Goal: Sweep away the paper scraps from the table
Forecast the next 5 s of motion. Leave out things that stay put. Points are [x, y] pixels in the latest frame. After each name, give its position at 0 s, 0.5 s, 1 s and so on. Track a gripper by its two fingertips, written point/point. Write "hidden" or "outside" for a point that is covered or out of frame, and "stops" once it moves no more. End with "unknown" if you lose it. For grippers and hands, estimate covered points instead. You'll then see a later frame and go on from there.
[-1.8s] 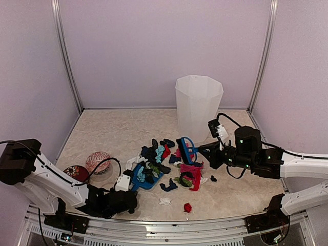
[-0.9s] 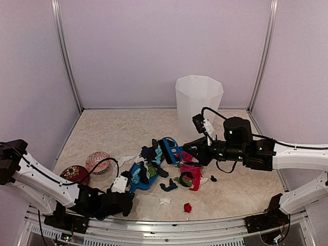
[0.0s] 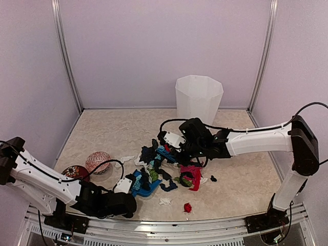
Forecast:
blue dustpan: [145, 183] [143, 178] [144, 178] [145, 176] [147, 169] [151, 155] [155, 126] [166, 99] [183, 82] [192, 81] [200, 80]
blue hand brush: [166, 153] [156, 165] [158, 160] [168, 153] [182, 146] [193, 143] [203, 143] [207, 147] [207, 155] [205, 158] [204, 159]
green, black and blue paper clump: [150, 176] [148, 175] [147, 174] [147, 172] [149, 164] [155, 151] [160, 121] [170, 95] [187, 79] [197, 78] [203, 74]
robot's left gripper: [130, 199]/[133, 200] [130, 194]/[133, 195] [134, 193]/[136, 194] [135, 191]/[137, 192] [135, 186]/[137, 188] [139, 173]/[142, 174] [140, 147]/[143, 149] [151, 109]/[155, 110] [170, 89]/[173, 90] [181, 93]/[184, 95] [183, 86]/[184, 86]
robot's right gripper: [171, 153]/[171, 153] [160, 165]/[160, 164] [160, 167]/[161, 167] [174, 153]/[175, 152] [190, 147]/[190, 147] [202, 144]/[202, 143] [214, 142]/[215, 141] [215, 148]/[216, 148] [216, 156]/[216, 156] [215, 158]/[215, 158] [214, 159]/[214, 159]

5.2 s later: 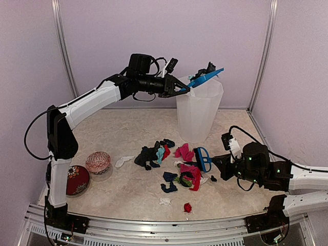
blue dustpan: [203, 79] [203, 75] [202, 72] [196, 68] [187, 66] [149, 73] [105, 85] [88, 95] [89, 97] [90, 99] [92, 100]
blue hand brush: [203, 159] [203, 160] [203, 161] [202, 160] [202, 159] [188, 152] [163, 147] [136, 150] [121, 157] [139, 162] [159, 166]
large dark paper clump: [147, 156] [147, 156] [147, 156] [147, 156] [147, 156] [147, 156] [147, 156] [147, 156] [147, 156] [157, 155] [165, 156]
long white paper scrap: [124, 161] [124, 161] [124, 161] [124, 161] [124, 161] [124, 161] [124, 161] [124, 161] [124, 161] [142, 165] hidden
turquoise paper scrap: [160, 154] [160, 154] [160, 154] [160, 154] [160, 154] [160, 154] [160, 154] [160, 154] hidden [171, 150] [175, 151]
robot's left gripper: [188, 92]/[189, 91] [190, 93]/[190, 91] [188, 86]/[187, 84] [187, 89]/[186, 87] [173, 82]/[173, 80] [139, 94]/[141, 93] [89, 103]/[92, 102] [81, 115]/[84, 114] [81, 117]/[84, 117] [82, 117]/[85, 117] [84, 119]/[87, 119]
robot's right gripper: [213, 159]/[214, 159] [213, 160]/[213, 160] [212, 160]/[212, 160] [212, 160]/[213, 160] [212, 159]/[212, 159] [200, 150]/[201, 150] [173, 144]/[173, 144] [143, 147]/[143, 148] [129, 155]/[129, 155] [150, 160]/[150, 161] [173, 167]/[173, 167]

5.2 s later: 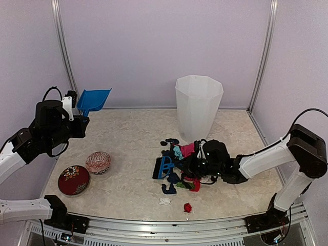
blue dustpan: [93, 101] [101, 110] [108, 120] [118, 135] [129, 160] [134, 182] [139, 203] [146, 212] [156, 206] [163, 200] [164, 192]
blue hand brush: [164, 168] hidden hidden hidden hidden hidden hidden [196, 147] [212, 160] [195, 172] [182, 175]
small white paper scrap: [165, 201] [165, 201] [165, 201] [165, 201] [165, 201] [165, 201] [165, 201] [166, 201] [170, 200] [177, 198] [173, 195]
small black paper scrap: [213, 178] [213, 178] [213, 178] [213, 178] [213, 178] [213, 178] [213, 178] [213, 178] [213, 178] hidden [204, 179]
crumpled white paper scrap: [203, 180] [203, 180] [203, 180] [203, 180] [203, 180] [203, 180] [203, 180] [203, 180] [203, 181] [202, 186] [197, 185]
long red paper scrap: [196, 181] [196, 181] [196, 181] [196, 181] [196, 181] [197, 182] [198, 182] [198, 182] [198, 183] [194, 187] [184, 189]
crumpled magenta paper scrap: hidden hidden hidden [191, 169] [191, 169] [191, 170] [192, 170] [192, 171] [192, 171] [183, 176] [172, 178]
crumpled navy paper scrap: [173, 178] [173, 178] [173, 178] [173, 178] [173, 178] [173, 179] [173, 181] [173, 181] [173, 181] [171, 182] [164, 176]
long green paper scrap: [184, 184] [184, 184] [184, 184] [184, 184] [185, 185] [185, 185] [185, 186] [185, 186] [185, 186] [185, 190] [181, 191]
large dark paper clump: [168, 157] [167, 159] [167, 160] [167, 160] [166, 161] [165, 162] [164, 163] [164, 163] [164, 163] [163, 163] [162, 160]
long white paper scrap: hidden hidden hidden [156, 167] [156, 167] [154, 167] [153, 168] [152, 168] [152, 168] [152, 168] [149, 165]
turquoise paper scrap: [177, 152] [177, 152] [177, 153] [177, 154] [177, 155] [177, 158] [177, 161] stops
robot's left gripper: [85, 120]/[88, 119] [86, 120]/[89, 120] [95, 129]/[98, 129] [107, 151]/[110, 151] [118, 173]/[121, 174] [125, 192]/[128, 194] [122, 215]/[125, 218] [127, 220]/[129, 222] [136, 214]/[138, 217] [143, 208]/[146, 211] [147, 201]/[149, 203]
robot's right gripper: [176, 164]/[176, 165] [184, 136]/[185, 136] [175, 132]/[175, 131] [170, 134]/[170, 134] [173, 147]/[173, 147] [178, 146]/[178, 145] [189, 137]/[189, 136] [203, 145]/[204, 145] [216, 157]/[216, 157] [198, 168]/[198, 167] [185, 169]/[186, 169]

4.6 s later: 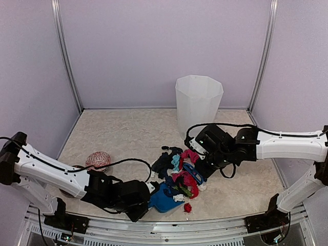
blue dustpan: [164, 199] [164, 191] [163, 184] [162, 179] [162, 170] [165, 161] [169, 142] [179, 107] [199, 76] [209, 82] [215, 72]
blue hand brush: [193, 173] [181, 175] [176, 170] [180, 161] [191, 146] [203, 146] [208, 150] [210, 152] [210, 154] stops
small white paper scrap: [178, 198] [173, 195] [167, 190] [166, 186] [168, 176] [170, 168] [174, 148] [184, 113] [203, 79] [214, 79] hidden
long red paper scrap: [193, 188] [183, 189] [178, 185] [179, 181] [184, 175] [191, 179] stops
crumpled magenta paper scrap: [181, 177] [171, 179] [165, 174] [167, 169] [179, 159] [189, 168] [184, 167] stops
curved navy paper scrap: [171, 192] [163, 190] [159, 184] [157, 179] [159, 169] [161, 162] [164, 142] [172, 107] [193, 75] [206, 78] hidden
crumpled navy paper scrap: [171, 182] [163, 175] [156, 171] [154, 169] [157, 159] [164, 148] [167, 128] [174, 97] [195, 67] [210, 74] hidden
long green paper scrap: [186, 191] [180, 191] [175, 187] [174, 182] [175, 170] [176, 162] [181, 141] [191, 107] [210, 76] [222, 78] [219, 63]
large dark paper clump: [163, 163] [162, 160] [161, 157] [159, 156] [160, 155] hidden hidden [161, 157] stops
long white paper scrap: [152, 168] [148, 164] [146, 162] [146, 160] [146, 159] hidden hidden [146, 159] stops
robot's left gripper: [144, 208]/[146, 210] [147, 200]/[149, 203] [147, 194]/[150, 196] [146, 191]/[148, 193] [147, 184]/[150, 186] [148, 177]/[151, 179] [152, 161]/[155, 163] [160, 122]/[164, 124] [182, 90]/[185, 91] [193, 92]/[195, 93] [198, 88]/[198, 87]
robot's right gripper: [196, 168]/[197, 168] [185, 169]/[185, 169] [179, 166]/[179, 166] [184, 157]/[184, 157] [196, 144]/[197, 143] [210, 144]/[210, 144] [216, 148]/[217, 147] [218, 150]/[218, 150] [218, 153]/[219, 153] [220, 153]/[221, 153] [221, 156]/[222, 155]

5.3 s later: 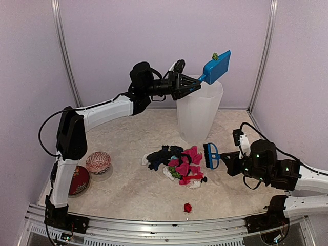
blue dustpan: [215, 69] [206, 72] [203, 65] [202, 67] [202, 68] [205, 73] [197, 65] [175, 62] [152, 74] [130, 91] [118, 103]
blue hand brush: [212, 156] [212, 156] [212, 157] [210, 158] [209, 159] [209, 159] [209, 156] [208, 152] [202, 164] [193, 188] [188, 201]
long green paper scrap: [215, 57] [205, 59] [198, 54] [194, 63] [190, 71] hidden hidden hidden hidden hidden hidden
robot's left gripper: [200, 87]/[199, 84] [196, 87]/[195, 84] [194, 81]/[193, 78] [195, 87]/[194, 84] [194, 84]/[193, 81] [197, 87]/[196, 84] [184, 86]/[184, 83] [163, 77]/[163, 75] [131, 94]/[133, 93] [109, 108]/[111, 108] [105, 120]/[108, 120]
robot's right gripper: [222, 155]/[223, 155] [222, 156]/[223, 156] [222, 156]/[223, 156] [220, 158]/[221, 158] [220, 158]/[220, 158] [219, 158]/[219, 158] [220, 155]/[220, 155] [221, 150]/[221, 150] [211, 152]/[212, 151] [200, 174]/[200, 173] [196, 195]/[196, 195]

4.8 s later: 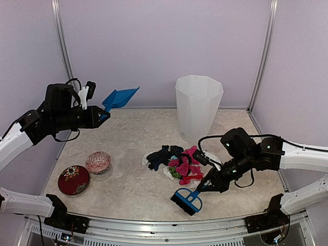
blue dustpan: [118, 99] [117, 108] [121, 119] [134, 146] [151, 184] [159, 199] [167, 195] [176, 193] [177, 188] [172, 186] [170, 185]
blue hand brush: [188, 200] [189, 201] [189, 170] [199, 156] [215, 153] [217, 158] [214, 166] [202, 172] [186, 175] [194, 166] [198, 152]
small red paper ball: hidden [190, 201] hidden [195, 187] [195, 187] [195, 187] [195, 187] [195, 187] [190, 190] stops
small black paper scrap: hidden hidden [208, 177] [208, 177] [208, 177] [208, 177] [208, 178] [207, 179] hidden [193, 179] [195, 180]
crumpled white paper scrap: [195, 184] [195, 184] [200, 178] [200, 178] [200, 178] [200, 178] [200, 179] [195, 180] [176, 182] [173, 181] [170, 180]
long red paper scrap: [191, 179] [191, 179] [190, 178] [189, 179] [189, 179] [189, 179] [189, 179] [186, 180] [170, 183] [166, 180] [164, 179]
crumpled magenta paper scrap: [183, 167] [183, 167] [183, 167] [183, 167] [183, 167] [183, 167] [183, 167] [182, 167] [171, 165] stops
robot's left gripper: [106, 115]/[109, 115] [105, 124]/[108, 124] [107, 133]/[109, 133] [118, 159]/[121, 160] [133, 197]/[136, 200] [138, 210]/[140, 213] [148, 205]/[151, 207] [158, 204]/[161, 206] [160, 197]/[162, 199] [155, 196]/[158, 197] [153, 195]/[155, 197]
robot's right gripper: [198, 190]/[198, 190] [194, 190]/[194, 189] [189, 161]/[189, 160] [203, 149]/[203, 149] [219, 147]/[219, 147] [219, 152]/[220, 151] [215, 160]/[216, 159] [200, 166]/[201, 166] [185, 169]/[185, 169] [192, 158]/[193, 158] [196, 146]/[197, 146]

